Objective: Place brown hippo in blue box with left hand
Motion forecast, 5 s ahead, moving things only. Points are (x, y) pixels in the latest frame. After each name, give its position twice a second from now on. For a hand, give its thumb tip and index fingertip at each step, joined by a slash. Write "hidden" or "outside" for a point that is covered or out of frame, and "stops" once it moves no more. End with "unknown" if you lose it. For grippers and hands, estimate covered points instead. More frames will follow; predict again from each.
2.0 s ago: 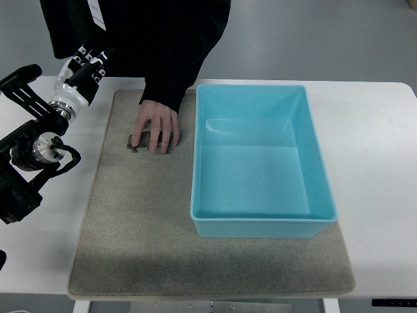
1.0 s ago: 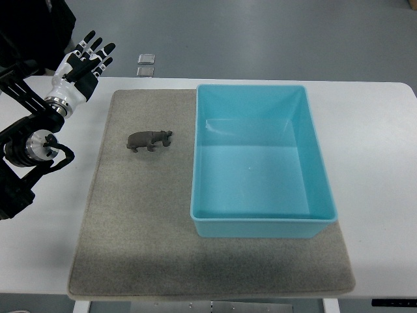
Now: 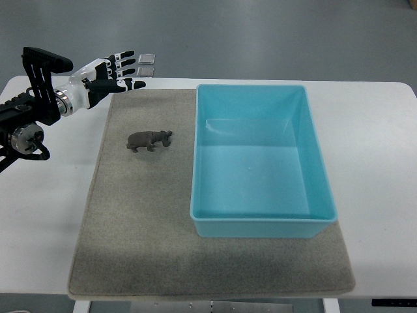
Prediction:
brown toy hippo: (149, 140) (149, 140) (149, 140) (149, 140) (149, 140) (149, 140) (149, 140) (149, 140) (150, 138) (150, 135) (165, 80)
black and white robot hand: (145, 84)/(134, 53) (156, 101)/(151, 66) (150, 125)/(160, 79) (145, 131)/(157, 90) (140, 138)/(154, 101) (137, 144)/(152, 111) (138, 146)/(152, 120) (140, 147)/(152, 126) (141, 145)/(152, 129) (141, 140)/(152, 126) (155, 88)/(166, 71)

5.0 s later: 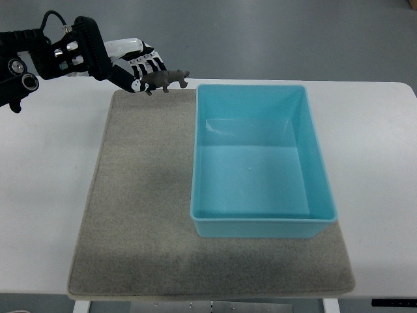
brown toy hippo: (164, 80) (255, 107) (276, 165) (273, 179) (278, 173) stops
black and white robot hand: (154, 87)/(166, 71) (241, 113)/(258, 97) (263, 169)/(281, 156) (261, 182)/(278, 171) (265, 179)/(290, 155) (264, 153)/(296, 104) (230, 76)/(233, 37) (189, 26)/(172, 2) (161, 28)/(142, 9) (134, 29)/(112, 15) (124, 34)/(102, 23)

